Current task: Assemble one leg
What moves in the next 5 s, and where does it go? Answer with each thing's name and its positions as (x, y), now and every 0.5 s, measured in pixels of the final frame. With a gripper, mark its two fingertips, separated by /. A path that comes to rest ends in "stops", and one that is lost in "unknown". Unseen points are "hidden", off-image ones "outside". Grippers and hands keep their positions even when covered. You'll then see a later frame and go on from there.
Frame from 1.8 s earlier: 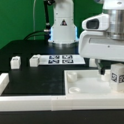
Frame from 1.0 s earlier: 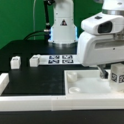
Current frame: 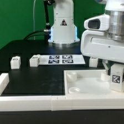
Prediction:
gripper: (112, 76)/(123, 78) (115, 75)/(123, 79) (111, 73)/outside (105, 76)/outside (105, 78)/outside (111, 77)/(121, 76) (112, 76)/outside (115, 75)/outside (115, 75)/outside (109, 74)/outside (109, 77)/outside

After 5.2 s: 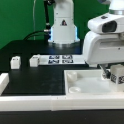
white table leg with tags: (118, 79) (118, 79) (119, 79) (118, 79) (118, 79) (118, 79) (118, 79) (118, 79) (119, 79) (114, 79) (105, 78)
white square tabletop: (94, 85) (94, 85) (94, 85) (94, 85) (94, 85) (94, 85) (94, 85) (94, 85) (94, 85) (91, 84) (84, 81)
gripper: (109, 78)/outside (115, 78)/outside (114, 77)/outside (114, 77)/outside (115, 76)/(123, 80) (109, 75)/outside (107, 77)/outside (107, 79)/outside (114, 78)/outside (110, 77)/(121, 79) (100, 75)/(110, 79)

